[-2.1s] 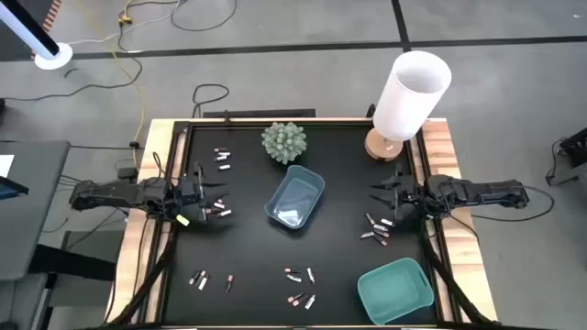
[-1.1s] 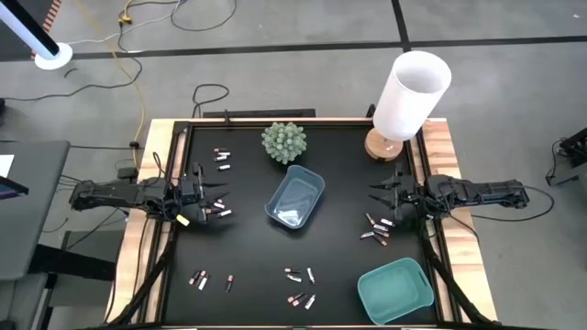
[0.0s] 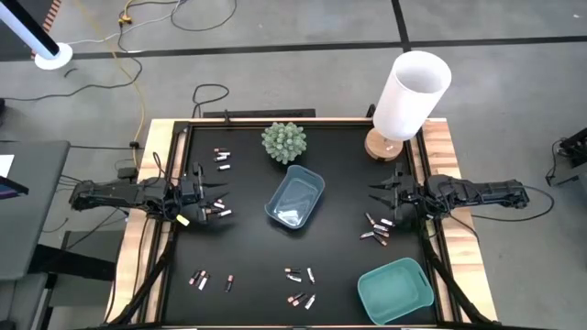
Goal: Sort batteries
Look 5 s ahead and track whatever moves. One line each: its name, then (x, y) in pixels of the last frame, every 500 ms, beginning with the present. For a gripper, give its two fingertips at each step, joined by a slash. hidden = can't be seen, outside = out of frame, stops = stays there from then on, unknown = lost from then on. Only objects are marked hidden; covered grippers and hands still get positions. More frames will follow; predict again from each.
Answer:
right gripper: (369, 195)/(369, 186) (369, 195)/(369, 186) (369, 195)/(369, 186) (369, 195)/(369, 186) (369, 195)/(369, 186) (369, 195)/(369, 186) (369, 192)/(369, 183) (368, 191)/(368, 183) (362, 189)/(362, 181) (357, 186)/(357, 179) (347, 182)/(348, 175)

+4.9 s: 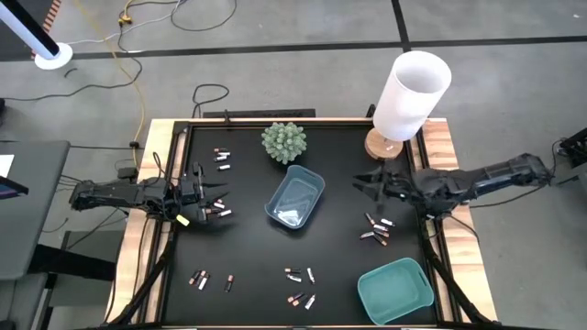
blue translucent container: (295, 196) (295, 196) (295, 196) (294, 197) (293, 198) (308, 202) (320, 197) (322, 192) (325, 194) stops
right gripper: (352, 184)/(353, 177) (322, 180)/(324, 171) (302, 186)/(303, 175) (305, 196)/(307, 184) (305, 199)/(307, 192) (324, 196)/(324, 192) (335, 185)/(335, 182) (338, 182)/(338, 179) (341, 184)/(341, 180) (342, 185)/(342, 182) (344, 189)/(342, 180)

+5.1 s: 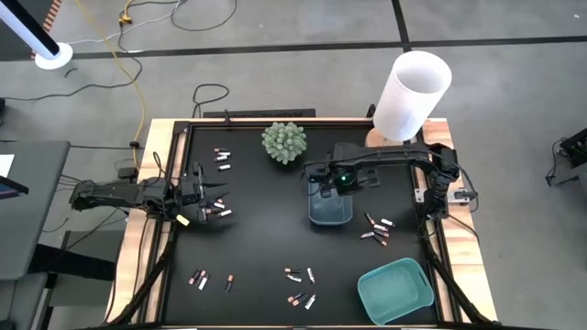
teal plastic container: (395, 291) (395, 291) (395, 291) (395, 291) (395, 291) (395, 291) (395, 291) (395, 291) (395, 291) (393, 291) (373, 272)
right gripper: (344, 190)/(342, 180) (347, 222)/(342, 213) (377, 271)/(369, 265) (379, 273)/(370, 267) (380, 275)/(371, 268) (382, 275)/(373, 269) (387, 273)/(378, 267) (391, 271)/(382, 265) (394, 269)/(386, 264) (392, 269)/(388, 266) (379, 253)/(375, 250)

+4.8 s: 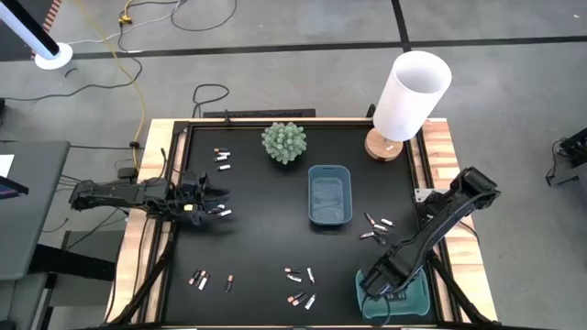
teal plastic container: (393, 291) (343, 243) (282, 186) (279, 190) (277, 194) stops
right gripper: (392, 270)/(388, 267) (360, 229)/(357, 225) (303, 182)/(303, 178) (300, 183)/(300, 180) (297, 185)/(297, 181) (296, 187)/(296, 183) (296, 188)/(296, 184) (297, 188)/(297, 182) (302, 192)/(303, 183) (324, 223)/(327, 215) (351, 240)/(358, 235)

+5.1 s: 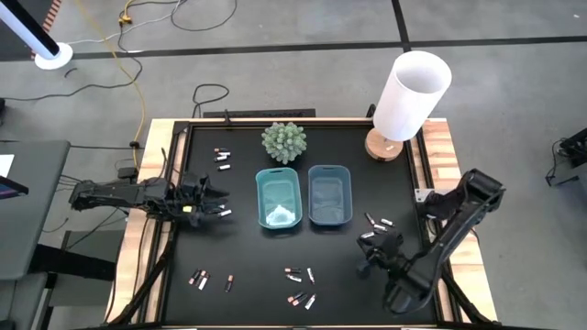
left gripper: (229, 193)/(227, 202) (228, 187)/(228, 195) (220, 168)/(223, 174) (220, 148)/(223, 155) (219, 144)/(223, 149) (220, 145)/(223, 151) (220, 148)/(223, 154) (220, 147)/(223, 153) (220, 148)/(222, 152) (220, 148)/(222, 151) (217, 140)/(219, 144)
right gripper: (358, 242)/(365, 237) (352, 218)/(360, 214) (355, 205)/(364, 203) (358, 201)/(367, 199) (356, 211)/(365, 209) (354, 216)/(364, 214) stops

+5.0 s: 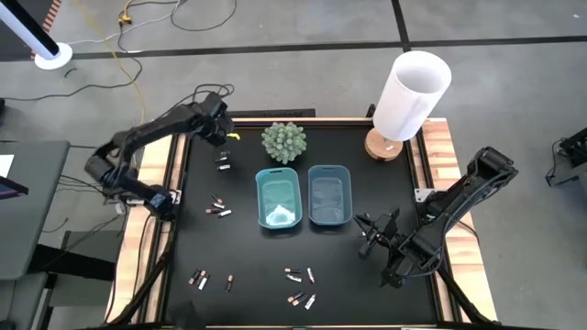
left gripper: (217, 140)/(219, 144) (245, 162)/(245, 166) (269, 176)/(269, 180) (277, 181)/(277, 185) (278, 185)/(278, 189) (278, 185)/(278, 190) (278, 184)/(277, 191) (260, 171)/(260, 180) (225, 152)/(228, 159) stops

